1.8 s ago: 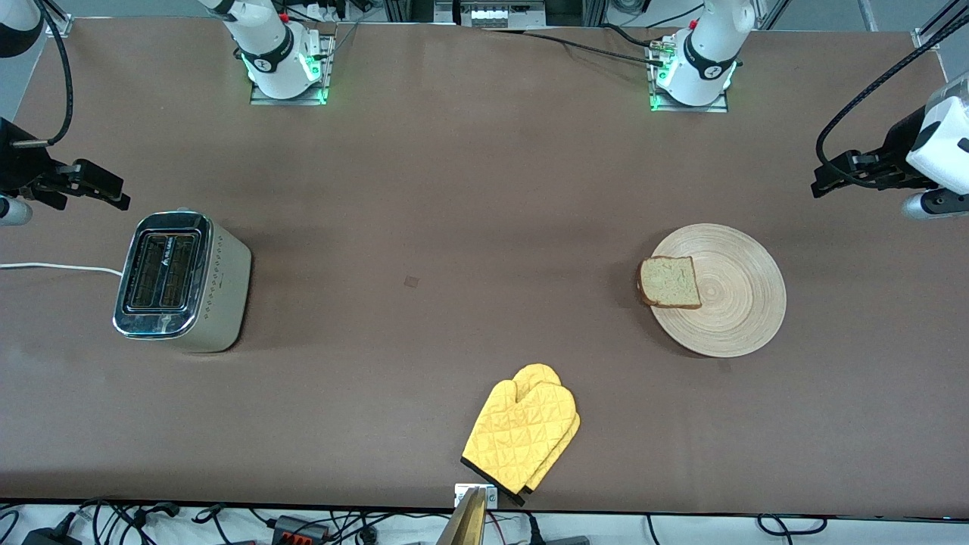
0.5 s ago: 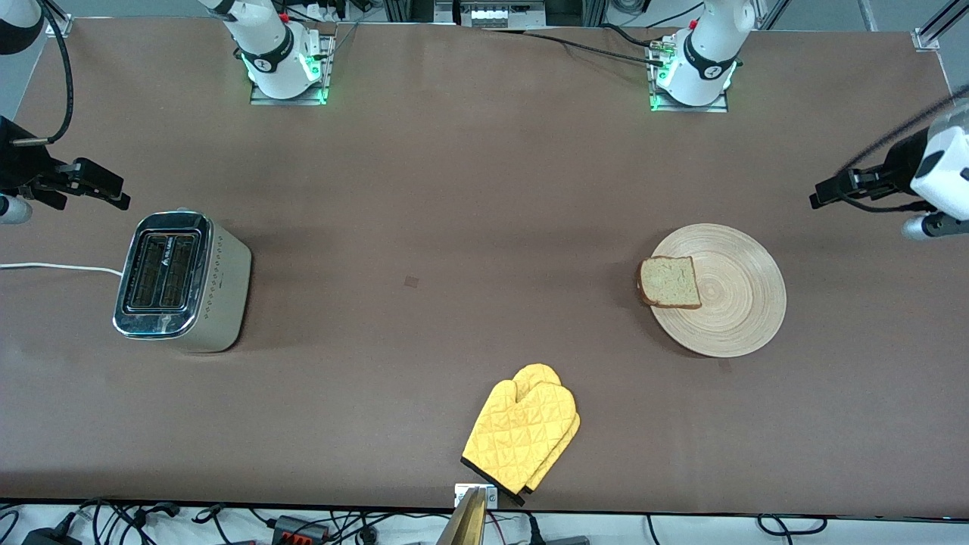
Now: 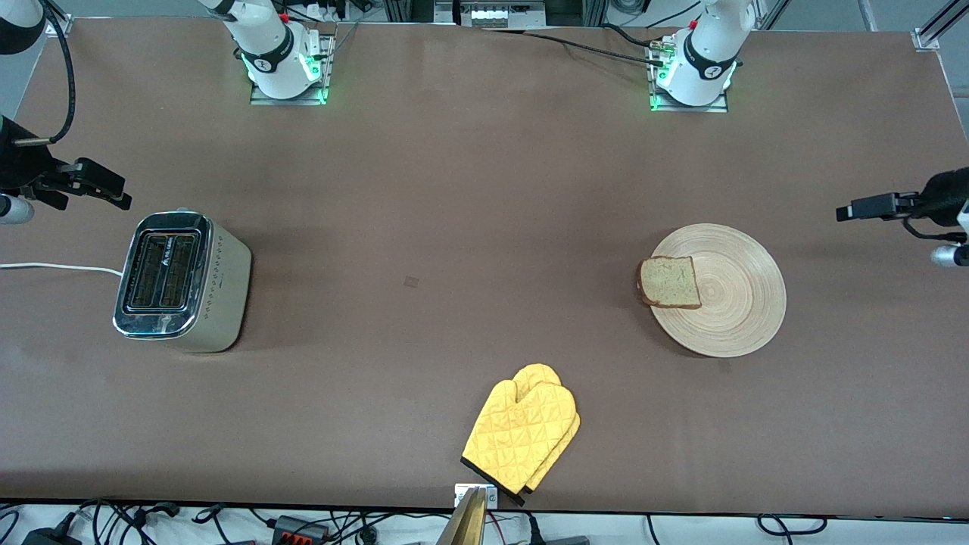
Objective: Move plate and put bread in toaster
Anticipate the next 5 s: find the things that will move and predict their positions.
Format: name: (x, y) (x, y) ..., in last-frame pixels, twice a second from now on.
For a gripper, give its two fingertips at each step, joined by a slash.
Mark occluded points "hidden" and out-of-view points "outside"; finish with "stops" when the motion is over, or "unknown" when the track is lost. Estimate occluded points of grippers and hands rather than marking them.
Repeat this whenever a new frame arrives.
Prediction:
round wooden plate: (716, 289) (716, 289) (716, 289) (716, 289) (716, 289) (715, 289) (708, 289) (680, 287) (618, 280) (556, 273) (495, 274)
slice of bread: (669, 282) (669, 282) (669, 282) (669, 282) (669, 282) (668, 282) (659, 284) (629, 281) (569, 269) (508, 257) (448, 259)
robot's left gripper: (839, 216)/(881, 216) (839, 242)/(863, 241) (798, 273)/(819, 275) (769, 287)/(791, 290) (762, 285)/(779, 289) (761, 285)/(771, 288) (760, 283)/(762, 284) (748, 286)/(749, 287) (701, 285)/(701, 286) (624, 274)/(624, 276) (552, 278)/(553, 279)

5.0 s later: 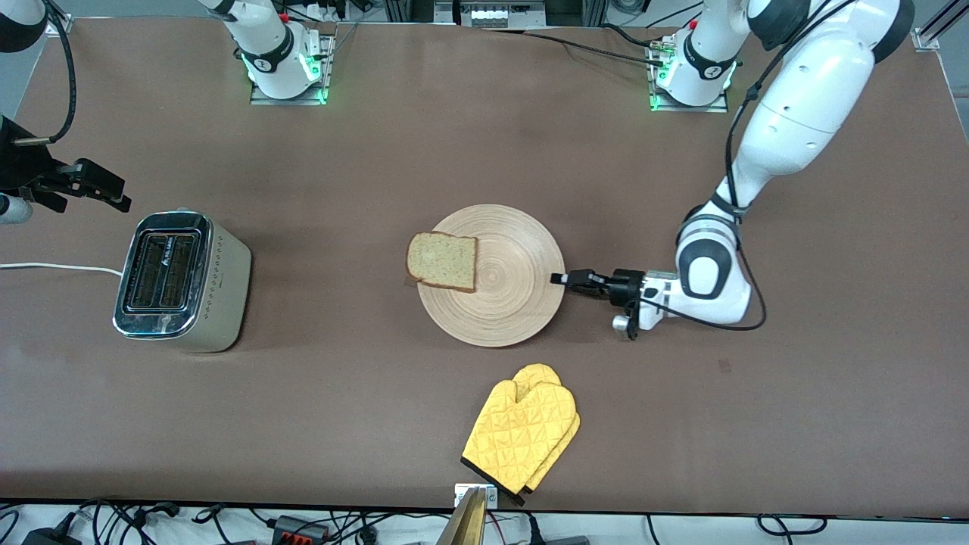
round wooden plate: (491, 276) (468, 270) (455, 267) (456, 266) (473, 268) stops
slice of bread: (444, 260) (423, 258) (411, 254) (412, 254) (430, 254) (431, 254) (431, 254) (431, 254) (431, 254) (431, 259) (430, 263)
robot's left gripper: (549, 278)/(550, 279) (525, 272)/(527, 273) (511, 268)/(512, 270) (511, 269)/(515, 271) (543, 276)/(546, 279) (557, 274)/(560, 278) (615, 279)/(619, 284) (698, 286)/(705, 293) (774, 267)/(787, 276) (808, 236)/(848, 260) (825, 232)/(877, 262)
robot's right gripper: (60, 203)/(120, 203) (63, 205)/(123, 205) (74, 209)/(132, 209) (149, 231)/(202, 225) (248, 250)/(295, 244) (298, 253)/(342, 250) (336, 246)/(374, 246) (368, 248)/(403, 250) (382, 247)/(411, 249) (394, 246)/(409, 247) (402, 251)/(406, 252)

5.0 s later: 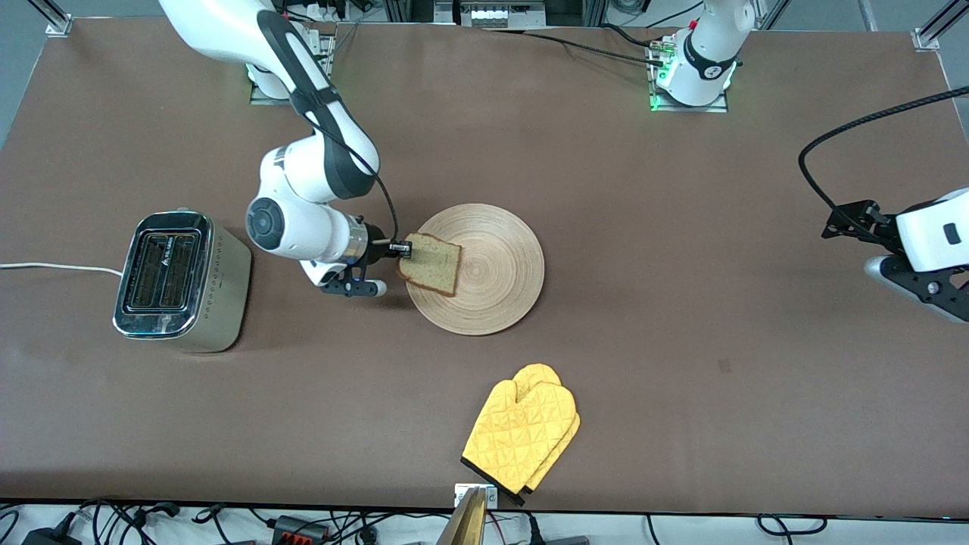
slice of bread: (430, 263) (330, 269) (204, 258) (157, 256) (146, 257) (149, 257) (152, 257) (155, 258) (157, 261) stops
robot's left gripper: (827, 232)/(880, 262) (839, 234)/(898, 252) (831, 242)/(894, 250) (815, 217)/(877, 223) stops
robot's right gripper: (401, 252)/(404, 252) (296, 254)/(300, 254) (167, 237)/(172, 238) (98, 234)/(104, 234) (104, 242)/(110, 242) (107, 242)/(113, 242) (111, 242)/(117, 243) (118, 243)/(123, 243) (120, 246)/(126, 247) (123, 255)/(129, 255) (129, 255)/(135, 255)

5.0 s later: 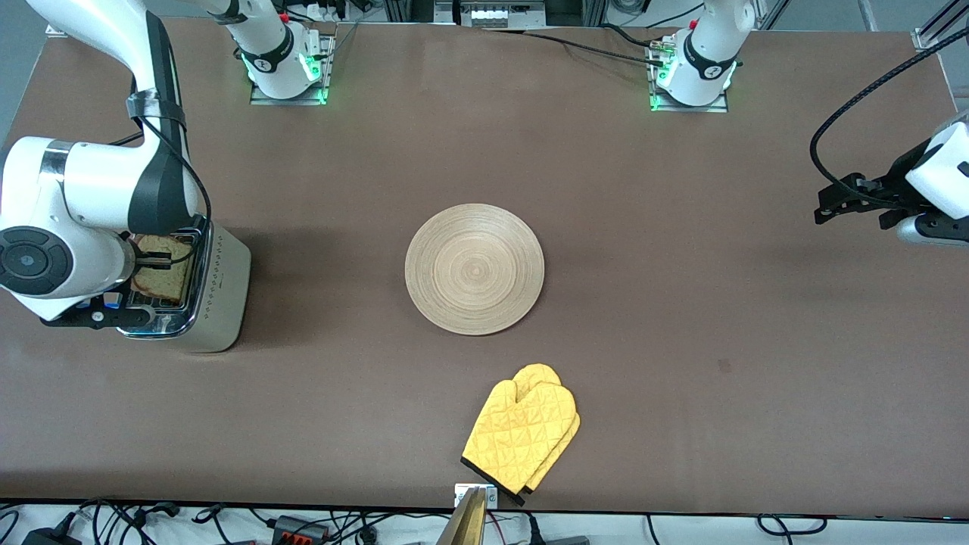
robot's right gripper: (130, 255)/(137, 255) (110, 257)/(161, 262) (98, 258)/(159, 264) (98, 257)/(156, 263) (51, 257)/(108, 264) (37, 246)/(96, 250) (50, 224)/(108, 228) (59, 202)/(117, 205) stops

